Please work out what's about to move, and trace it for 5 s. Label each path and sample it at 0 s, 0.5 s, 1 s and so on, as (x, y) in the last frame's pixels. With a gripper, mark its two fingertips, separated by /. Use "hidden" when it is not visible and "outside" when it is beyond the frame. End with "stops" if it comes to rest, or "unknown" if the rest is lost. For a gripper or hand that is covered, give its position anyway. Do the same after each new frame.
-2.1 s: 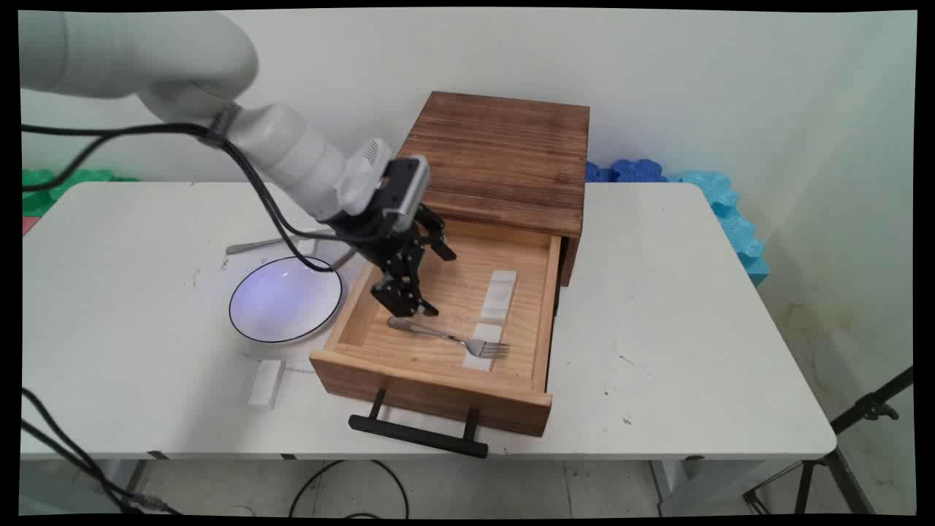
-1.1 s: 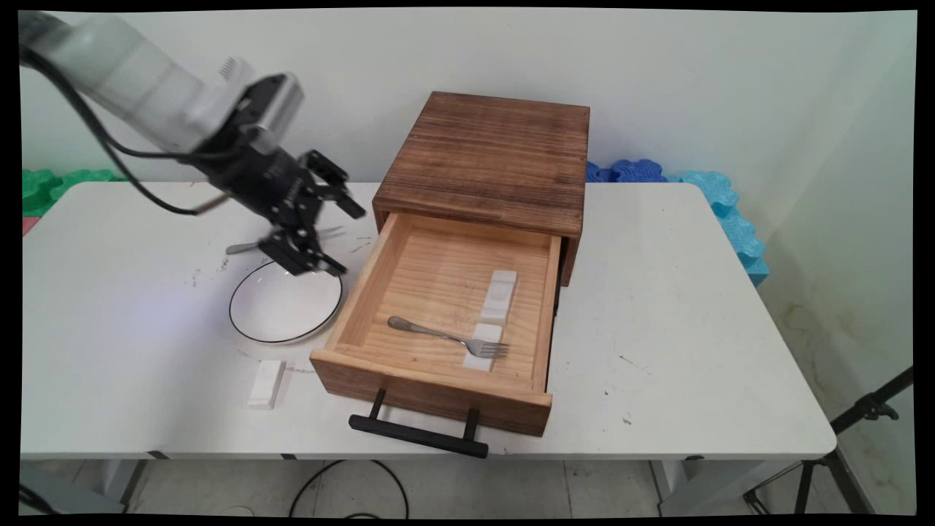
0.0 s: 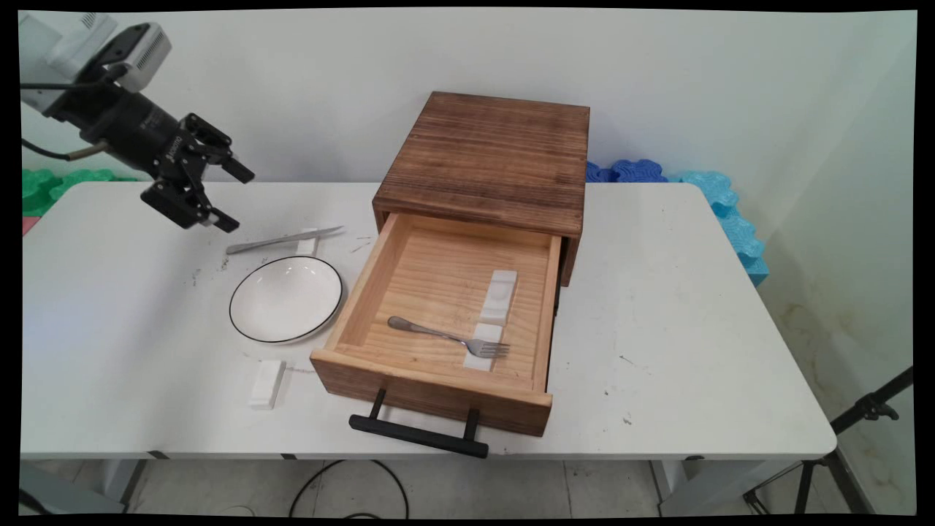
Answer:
black two-finger gripper: (235, 228)/(251, 178) (228, 212)/(237, 168) (227, 205)/(232, 165) (231, 211)/(234, 173) (244, 222)/(249, 184) (258, 231)/(263, 194) (272, 241)/(276, 204) (283, 245)/(287, 215) (291, 245)/(293, 227) (289, 245)/(292, 231) (286, 242)/(289, 233)

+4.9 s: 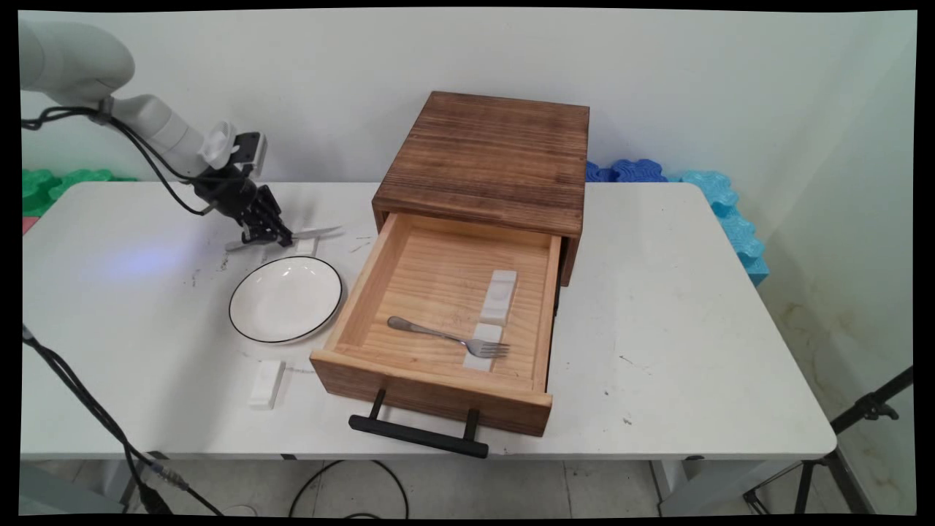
silver table knife: (283, 237) (269, 223) (255, 210) (241, 196) (243, 178) (266, 163) (308, 162) (357, 181) (406, 201) (435, 220) (451, 240)
black two-finger gripper: (288, 244)/(291, 235) (273, 231)/(277, 222) (258, 217)/(263, 208) (244, 203)/(250, 195) (246, 187)/(253, 177) (267, 173)/(275, 162) (309, 172)/(318, 160) (357, 191)/(365, 179) (405, 210)/(412, 198) (435, 229)/(441, 218) (453, 248)/(458, 237)

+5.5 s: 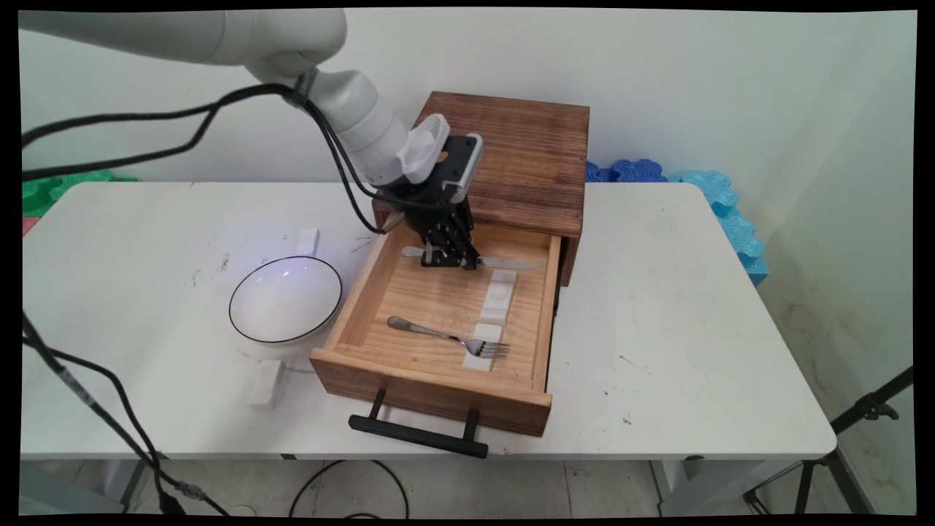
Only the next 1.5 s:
silver table knife: (469, 260) (471, 268) (472, 275) (473, 281)
black two-finger gripper: (472, 267)/(476, 257) (473, 275)/(477, 265) (474, 283)/(478, 273) (475, 288)/(479, 278)

